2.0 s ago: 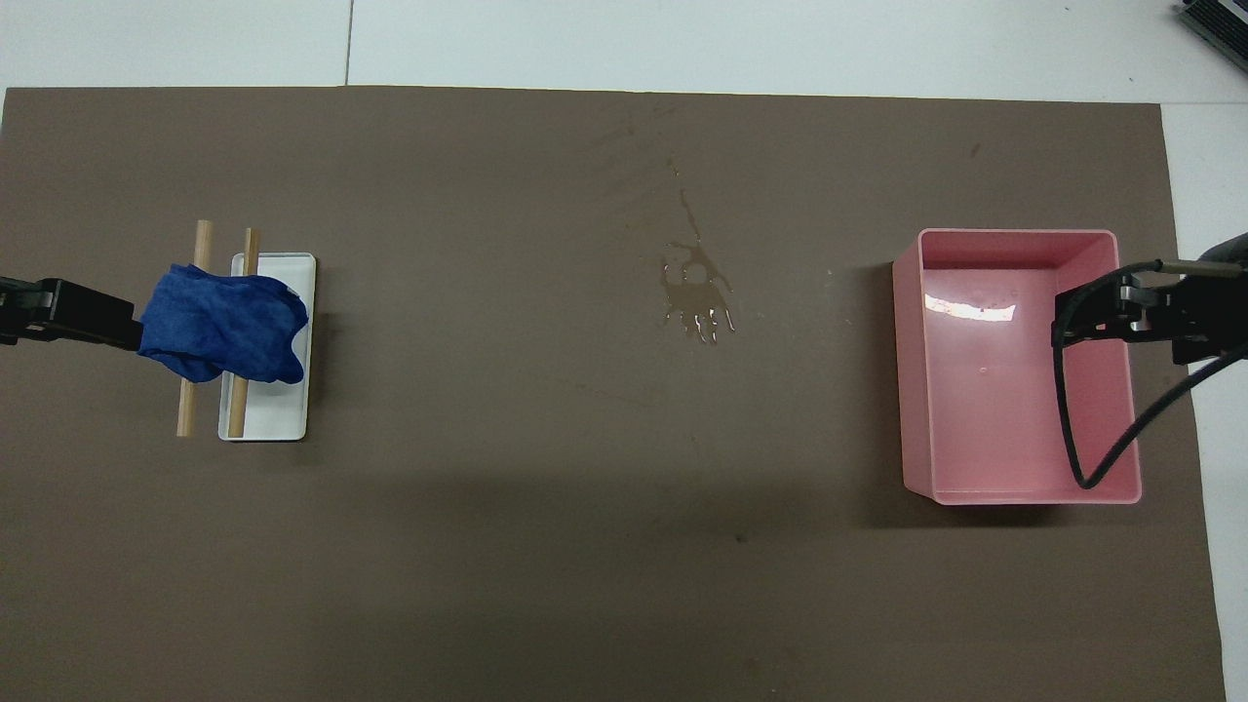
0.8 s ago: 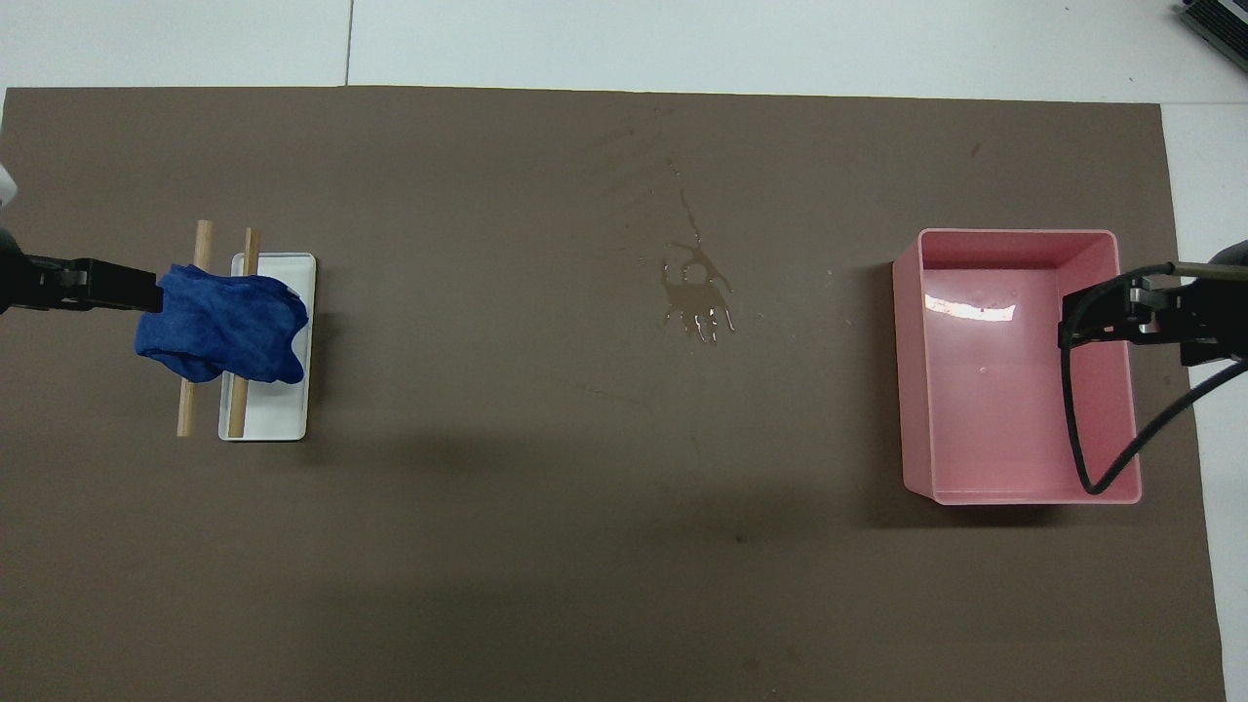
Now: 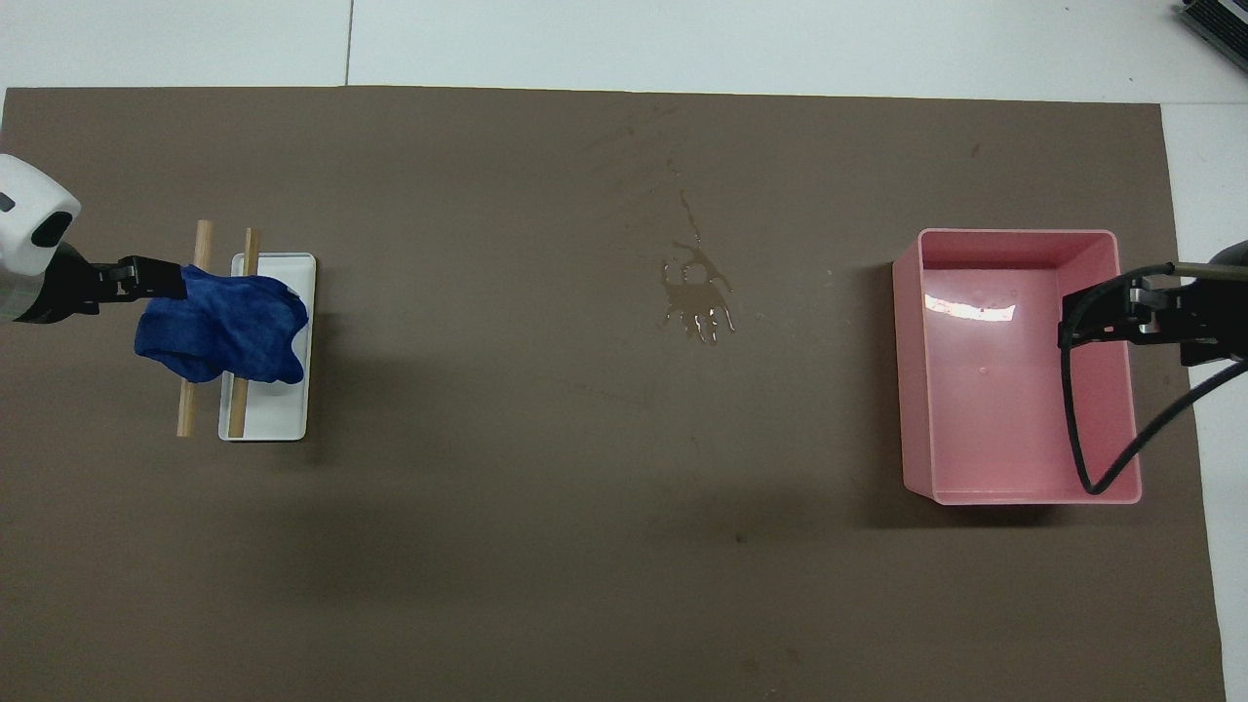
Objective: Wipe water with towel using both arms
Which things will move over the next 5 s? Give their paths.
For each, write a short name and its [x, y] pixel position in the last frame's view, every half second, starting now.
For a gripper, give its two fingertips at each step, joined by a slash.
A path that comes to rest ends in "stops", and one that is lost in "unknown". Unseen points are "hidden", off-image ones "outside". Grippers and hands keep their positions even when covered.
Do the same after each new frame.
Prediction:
blue towel: [222, 324] [222, 324] [233, 327] [247, 331] [297, 328] [374, 308] [433, 288] [471, 278] [488, 310] [494, 318] [504, 321]
robot's left gripper: [171, 289]/[87, 303] [204, 301]/[128, 319] [196, 315]/[175, 321] [207, 305]/[195, 313] [249, 307]/[243, 325] [322, 288]/[321, 308] [380, 265]/[383, 285] [428, 256]/[432, 276] [452, 291]/[456, 314] [452, 306]/[456, 327] [468, 315]/[471, 338]
robot's right gripper: [1182, 352]/[1065, 336] [1182, 352]/[1065, 336] [1182, 352]/[1065, 336] [1177, 352]/[1061, 337] [1077, 366]/[974, 335] [869, 386]/[789, 306] [644, 405]/[604, 287] [560, 406]/[537, 289] [505, 396]/[487, 284] [532, 338]/[517, 224] [546, 309]/[534, 201]

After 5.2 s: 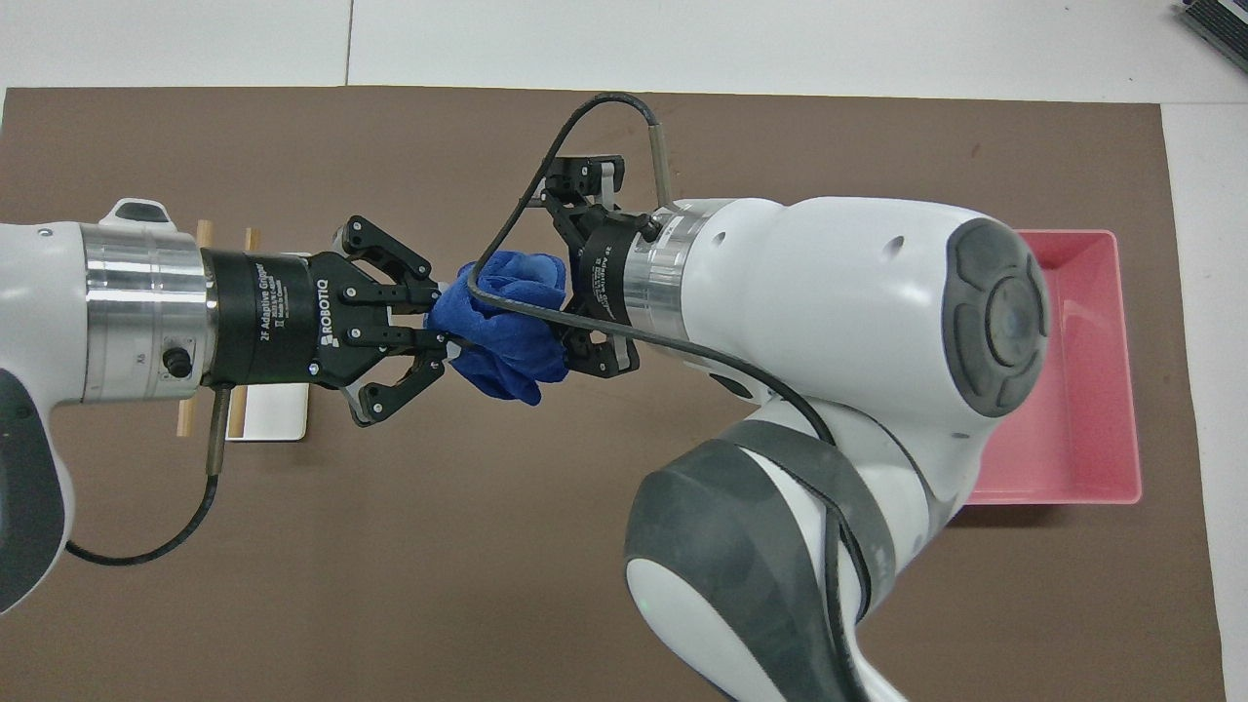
blue towel: [507, 322] [500, 297] [511, 306] [523, 287] [574, 222] [629, 187] [674, 199] [675, 227] [686, 268] [706, 314] [746, 349]
robot's left gripper: [473, 308]/[477, 331] [466, 275]/[471, 297] [489, 286]/[495, 311] [454, 249]/[476, 357] [361, 225]/[359, 334] [286, 243]/[230, 318] [256, 344]/[156, 353] [236, 324]/[138, 320] [199, 330]/[93, 327] [180, 322]/[70, 318] [180, 323]/[71, 319]
robot's right gripper: [544, 313]/[531, 208] [535, 312]/[523, 242] [541, 288]/[538, 270] [549, 276]/[546, 262] [598, 174]/[594, 161] [661, 142]/[655, 132] [676, 170]/[668, 166] [678, 216]/[670, 215] [696, 270]/[688, 269] [718, 316]/[709, 315] [754, 343]/[745, 341]

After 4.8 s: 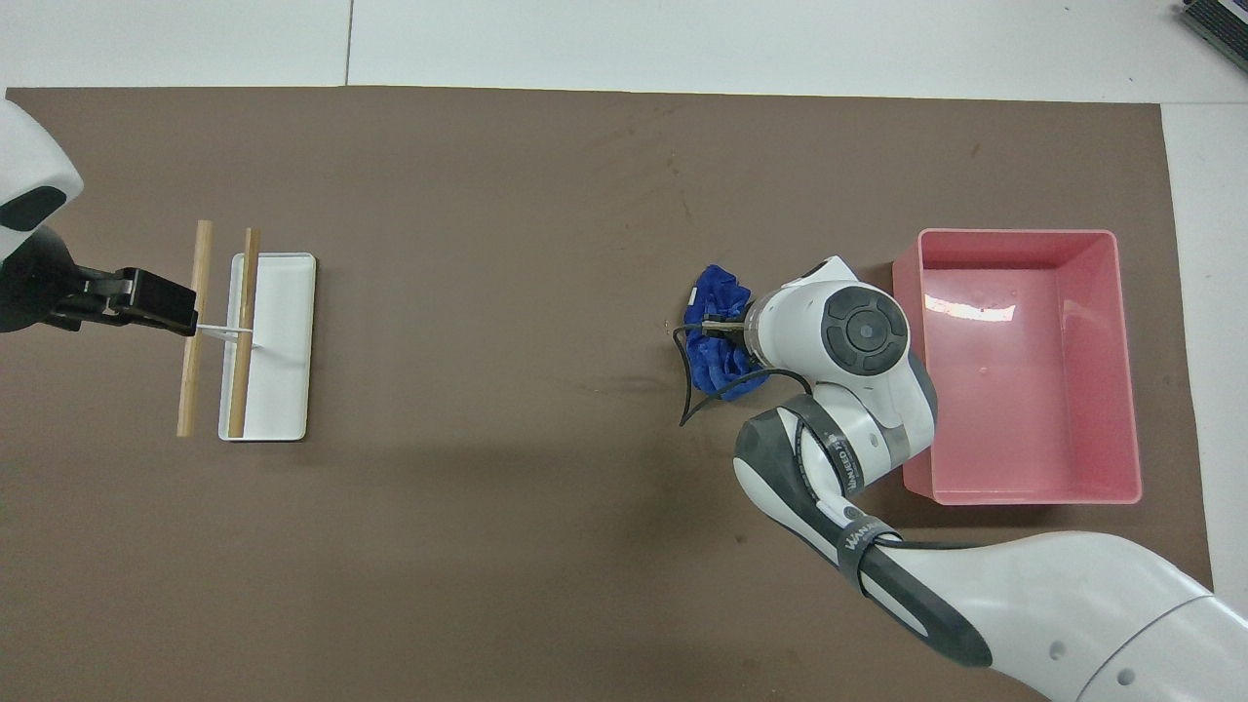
blue towel: [723, 333] [782, 373] [849, 410] [948, 395] [1010, 373] [985, 395] [977, 413] stops
robot's right gripper: [738, 332]/[729, 331] [795, 370]/[786, 369] [855, 395]/[844, 392] [982, 368]/[970, 365] [1033, 336]/[1022, 334] [1008, 381]/[985, 377] [1086, 379]/[999, 365] [1147, 321]/[1040, 310] [1174, 305]/[1058, 292] [1209, 326]/[1087, 310] [1205, 349]/[1086, 332]

